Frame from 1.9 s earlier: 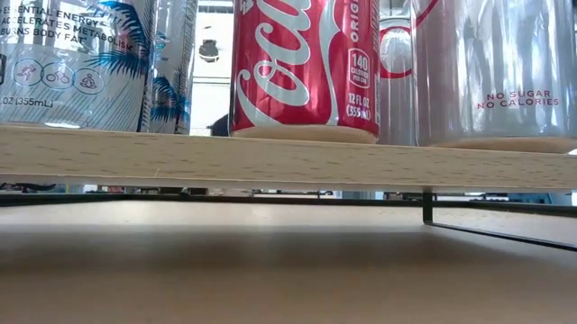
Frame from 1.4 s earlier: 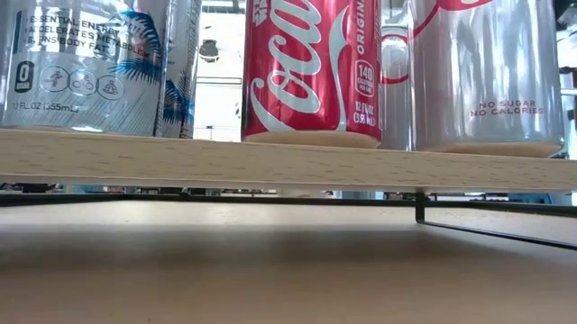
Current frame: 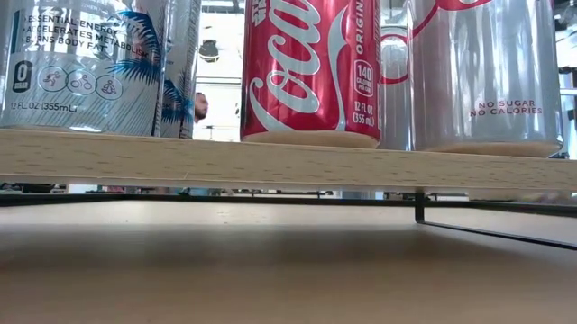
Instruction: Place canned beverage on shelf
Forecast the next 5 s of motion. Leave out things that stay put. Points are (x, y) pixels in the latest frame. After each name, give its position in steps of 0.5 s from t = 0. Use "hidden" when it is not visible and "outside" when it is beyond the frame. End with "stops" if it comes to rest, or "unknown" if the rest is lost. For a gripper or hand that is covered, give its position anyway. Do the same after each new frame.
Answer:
wooden shelf rack with cans: (244, 148) (244, 148) (244, 147) (254, 129) (267, 108) (275, 95) (275, 95) (275, 95) (271, 86) (266, 72) (266, 72)

